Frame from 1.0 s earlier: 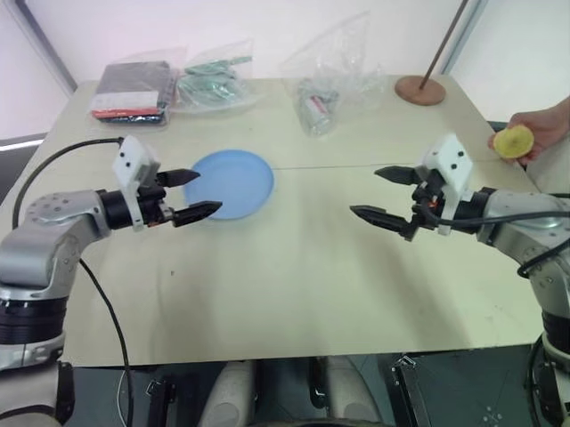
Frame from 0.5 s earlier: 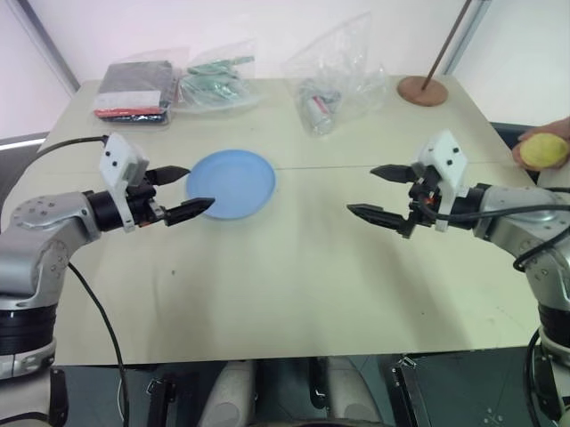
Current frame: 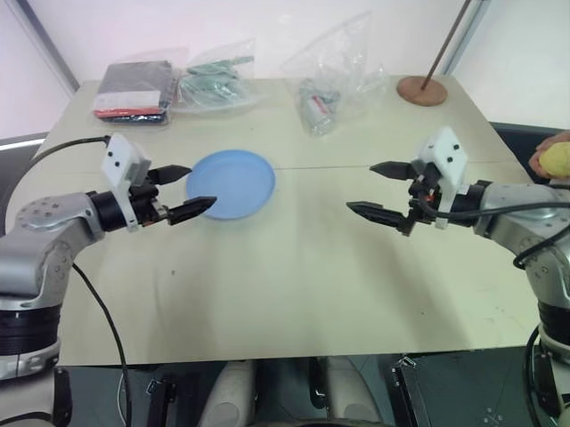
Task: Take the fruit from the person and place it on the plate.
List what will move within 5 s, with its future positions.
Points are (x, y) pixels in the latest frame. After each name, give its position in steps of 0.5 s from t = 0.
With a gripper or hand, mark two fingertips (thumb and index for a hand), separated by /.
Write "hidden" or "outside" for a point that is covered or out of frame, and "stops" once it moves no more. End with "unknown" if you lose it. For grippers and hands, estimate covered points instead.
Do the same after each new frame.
yellow pear: (559, 159) (533, 138) (293, 34) (255, 53) (267, 66) (260, 54) (262, 57) (263, 59) (246, 101) (226, 154) (225, 171)
left gripper: (192, 169)/(217, 197) (194, 169)/(219, 197) (194, 167)/(219, 195) (196, 161)/(223, 187) (196, 163)/(223, 189) (195, 162)/(223, 188) (195, 162)/(223, 188) (195, 162)/(224, 189) (169, 159)/(201, 183) (143, 159)/(180, 181) (138, 157)/(175, 179)
right gripper: (369, 168)/(346, 204) (370, 169)/(346, 206) (366, 158)/(340, 191) (343, 101)/(310, 127) (298, 88)/(265, 110) (282, 72)/(246, 93) (276, 68)/(246, 85) (274, 67)/(247, 84) (258, 109)/(235, 125) (237, 158)/(219, 173) (235, 174)/(220, 189)
person's hand: (537, 149)/(533, 166) (508, 131)/(503, 149) (284, 17)/(263, 31) (242, 43)/(225, 54) (258, 59)/(239, 68) (252, 46)/(230, 53) (254, 52)/(231, 59) (255, 55)/(232, 60) (354, 66)/(349, 81) (511, 130)/(525, 136) outside

